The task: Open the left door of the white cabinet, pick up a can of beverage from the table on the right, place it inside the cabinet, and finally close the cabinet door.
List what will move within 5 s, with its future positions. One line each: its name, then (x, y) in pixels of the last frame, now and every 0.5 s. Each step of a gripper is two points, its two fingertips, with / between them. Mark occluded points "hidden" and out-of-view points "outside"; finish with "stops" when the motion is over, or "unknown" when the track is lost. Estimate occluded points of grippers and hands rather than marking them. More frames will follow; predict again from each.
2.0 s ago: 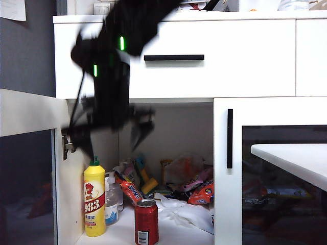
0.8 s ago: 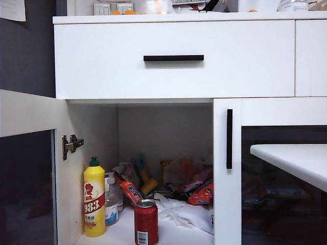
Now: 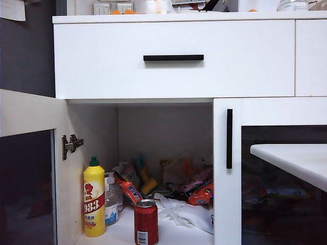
white cabinet door with glass panel: (33, 169) (33, 169) (33, 169) (33, 168) (34, 166) (34, 166) (50, 164) (82, 164) (98, 166) (110, 167) (120, 168)
robot's left gripper: (34, 3)/outside outside/(7, 13) outside outside outside outside (4, 86)/(4, 86) (69, 91)/(69, 91) (89, 95)/(90, 95) (104, 94)/(104, 94) (114, 93)/(115, 93)

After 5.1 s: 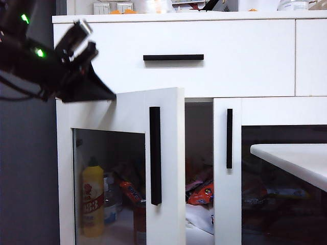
white cabinet door with glass panel: (122, 168) (131, 170) (136, 171) stops
robot's left gripper: (115, 97)/(115, 97) (136, 105)/(136, 104) (152, 110)/(153, 110) (161, 110)/(161, 109) (163, 113)/(164, 113) (164, 102)/(164, 102) outside outside outside (8, 101)/(9, 100) (9, 122)/(10, 121)
robot's right gripper: outside outside outside outside outside outside outside outside outside (297, 61)/(297, 61) (292, 107)/(293, 107)

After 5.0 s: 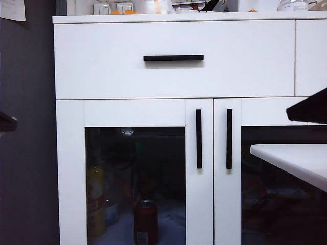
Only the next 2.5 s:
robot's left gripper: (9, 122)/(10, 122) (7, 110)/(7, 109) outside outside outside outside
robot's right gripper: (292, 107)/(293, 107) (292, 100)/(296, 102) outside outside outside outside

